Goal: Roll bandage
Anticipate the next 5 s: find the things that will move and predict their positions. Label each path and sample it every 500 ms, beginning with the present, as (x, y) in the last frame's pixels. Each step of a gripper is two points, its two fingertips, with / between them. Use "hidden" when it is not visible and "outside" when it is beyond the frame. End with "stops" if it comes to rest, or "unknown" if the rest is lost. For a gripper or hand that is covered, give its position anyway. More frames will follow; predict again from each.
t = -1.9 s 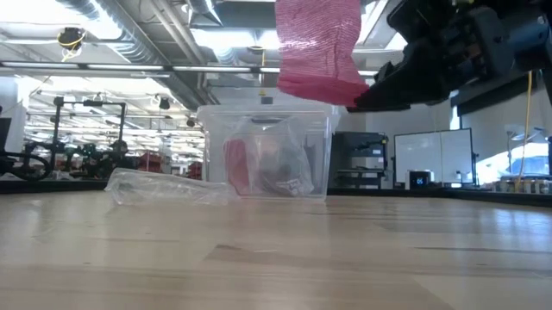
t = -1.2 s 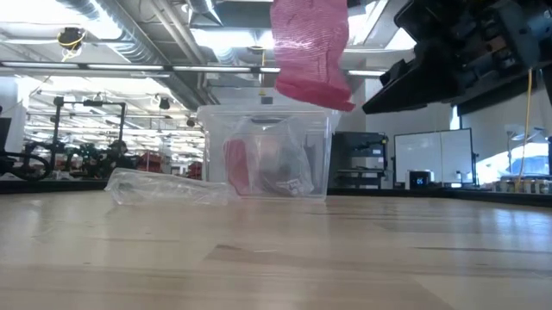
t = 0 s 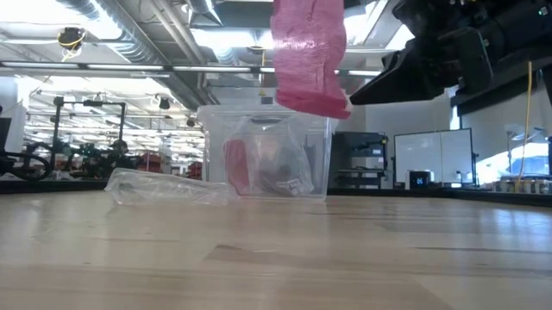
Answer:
pink bandage: (310, 49) (311, 47) (311, 47) (311, 47) (312, 47) (313, 46) (318, 47) (302, 52) (288, 64) (318, 51) (326, 48)
robot's right gripper: (352, 102)/(351, 102) (355, 134)/(355, 134) (354, 126)/(352, 123) (343, 116)/(339, 110) (341, 129)/(339, 125) (347, 128)/(347, 128) (355, 141)/(355, 141) (338, 113)/(337, 112) (387, 65)/(375, 69) (360, 61)/(352, 78) (341, 60)/(332, 80)

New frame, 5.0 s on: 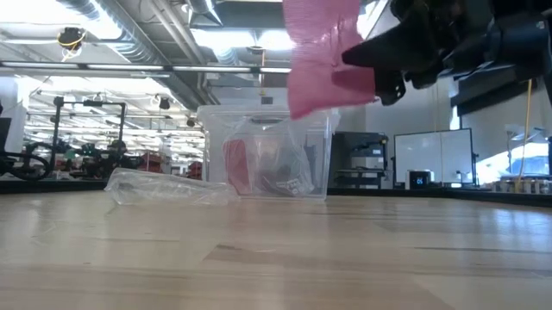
pink bandage: (326, 48) (328, 47) (329, 44) (325, 36) (321, 28) (322, 33) (316, 27) (311, 21) (308, 17) (304, 17) (308, 14)
robot's right gripper: (341, 60)/(332, 80) (334, 64)/(329, 74) (335, 20)/(330, 35) outside outside outside outside outside (331, 35)/(320, 60) (318, 27)/(312, 49) (295, 47)/(295, 59)

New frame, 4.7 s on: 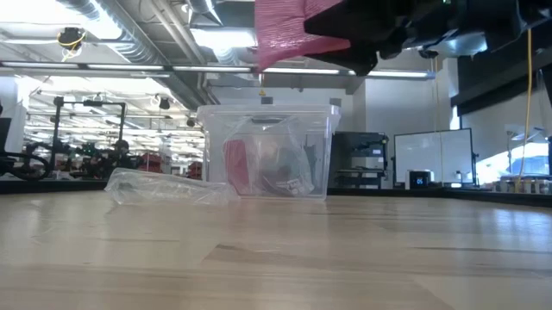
pink bandage: (303, 18) (311, 12) (320, 5) hidden (308, 1) hidden hidden (298, 5) (303, 3) hidden hidden
robot's right gripper: (305, 28)/(301, 50) (296, 52)/(296, 53) (331, 30)/(330, 30) outside outside outside outside (300, 14)/(300, 19) outside outside/(344, 14) outside/(327, 8)

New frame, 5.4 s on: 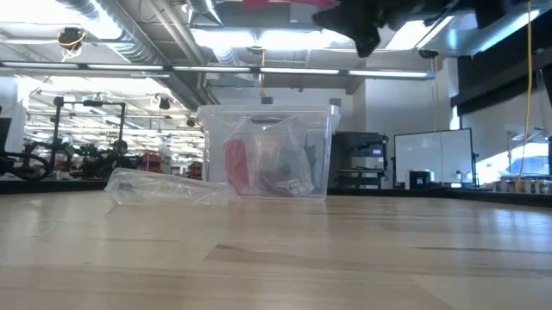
robot's right gripper: outside/(314, 17) outside/(307, 0) outside outside outside outside outside outside outside outside outside

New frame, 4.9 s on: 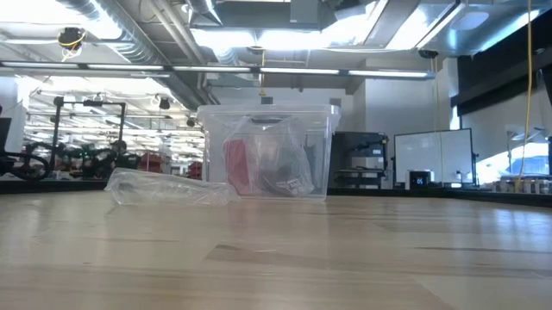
pink bandage: hidden (294, 17) (304, 15) (316, 13) (328, 10) (329, 7) hidden hidden hidden hidden hidden
robot's right gripper: outside outside outside outside/(370, 14) (355, 20)/(345, 40) (340, 18)/(338, 23) outside outside outside outside outside

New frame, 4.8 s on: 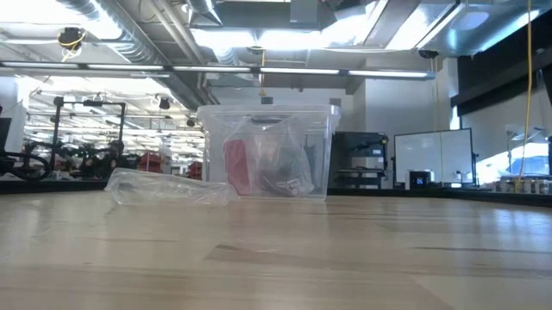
pink bandage: hidden hidden hidden hidden hidden hidden hidden hidden (411, 137) (438, 192) (452, 195)
clear plastic wrapper: (169, 188) (169, 188) (169, 188) (169, 188) (169, 188) (169, 188) (169, 188) (169, 188) (169, 188) (167, 189) (214, 194)
robot's left gripper: outside outside outside outside outside outside outside outside (195, 107)/(197, 109) (166, 188)/(168, 198) (211, 201)/(211, 205)
robot's right gripper: outside outside outside outside outside outside outside outside/(398, 0) (429, 158)/(417, 158) (479, 191)/(449, 184) (306, 84)/(306, 101)

